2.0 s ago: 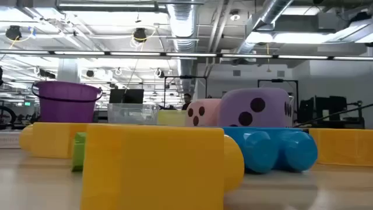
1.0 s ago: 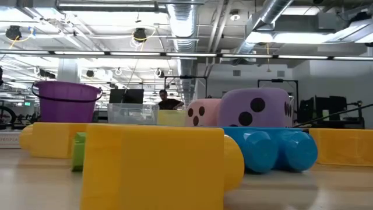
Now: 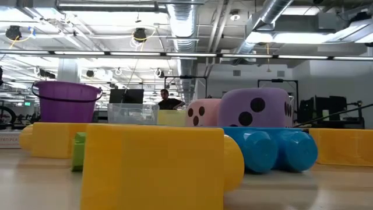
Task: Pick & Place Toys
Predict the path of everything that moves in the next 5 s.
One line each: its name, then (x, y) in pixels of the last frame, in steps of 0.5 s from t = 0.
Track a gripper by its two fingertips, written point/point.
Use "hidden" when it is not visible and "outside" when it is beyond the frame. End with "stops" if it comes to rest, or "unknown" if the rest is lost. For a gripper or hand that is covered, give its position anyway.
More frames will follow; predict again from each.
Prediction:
robot's right gripper: outside outside outside outside outside outside outside outside outside/(219, 23) (181, 39)/(207, 54) (189, 67)/(214, 74)

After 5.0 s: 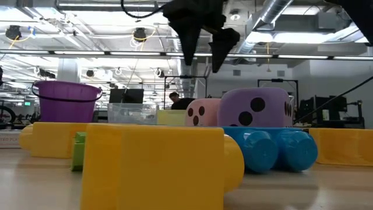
pink plush die: (208, 119) (208, 119) (208, 118) (208, 117) (208, 115) (209, 112) (213, 102) (220, 79) (228, 57) (242, 65) hidden
robot's right gripper: (189, 67)/(214, 74) (193, 76)/(215, 78) (191, 92)/(213, 91) (195, 107)/(217, 107) (197, 111)/(217, 111) (199, 106)/(213, 107) (198, 103)/(204, 104) (195, 76)/(199, 78) (214, 32)/(216, 33) (237, 47)/(237, 47) (243, 66)/(243, 66)

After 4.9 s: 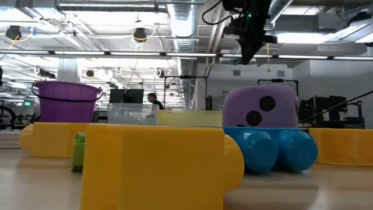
robot's right gripper: (244, 66)/(244, 66) (242, 62)/(242, 62) (241, 56)/(241, 56) (246, 36)/(248, 37) (262, 12)/(275, 29) (281, 13)/(296, 35) (258, 41)/(278, 66) (242, 21)/(261, 58) (267, 51)/(295, 69) (254, 42)/(282, 67) (239, 36)/(273, 65)

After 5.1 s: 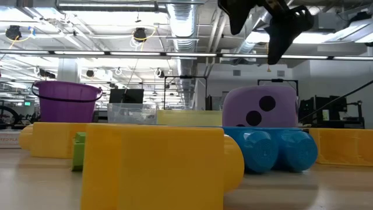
robot's right gripper: (234, 38)/(268, 66) (258, 70)/(293, 73) (291, 57)/(333, 54) (271, 62)/(305, 63) (279, 53)/(306, 52) (270, 52)/(294, 51) (216, 3)/(246, 43) outside/(226, 40) (230, 20)/(255, 56) (262, 75)/(280, 92) (261, 90)/(276, 100)

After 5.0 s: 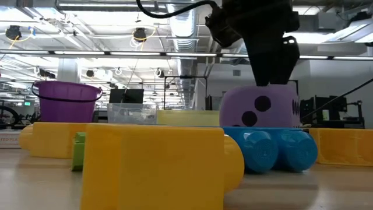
purple plush die: (260, 118) (252, 117) (249, 117) (245, 114) (236, 110) (251, 88) (257, 60) (254, 88) (258, 96) (257, 111) (256, 115)
robot's right gripper: (261, 90)/(276, 100) (243, 103)/(256, 113) (239, 108)/(254, 116) (240, 107)/(249, 112) (233, 104)/(238, 107) (242, 65)/(244, 68) (254, 46)/(255, 47) (249, 73)/(249, 73) (254, 83)/(254, 83) (256, 96)/(257, 96) (247, 95)/(247, 95)

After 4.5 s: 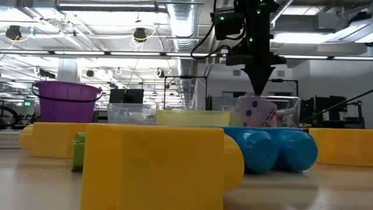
purple plush die: (257, 111) (256, 115) (256, 119) (254, 120) stops
robot's left gripper: outside outside outside outside outside outside outside outside outside outside (144, 1)/outside
robot's right gripper: (256, 96)/(257, 96) (247, 95)/(247, 95) (245, 101)/(245, 101) (240, 100)/(240, 100) (238, 97)/(238, 97) (268, 79)/(268, 79) (288, 106)/(288, 106) (275, 108)/(275, 108) (267, 89)/(267, 89) (268, 31)/(268, 31) (265, 7)/(267, 13)

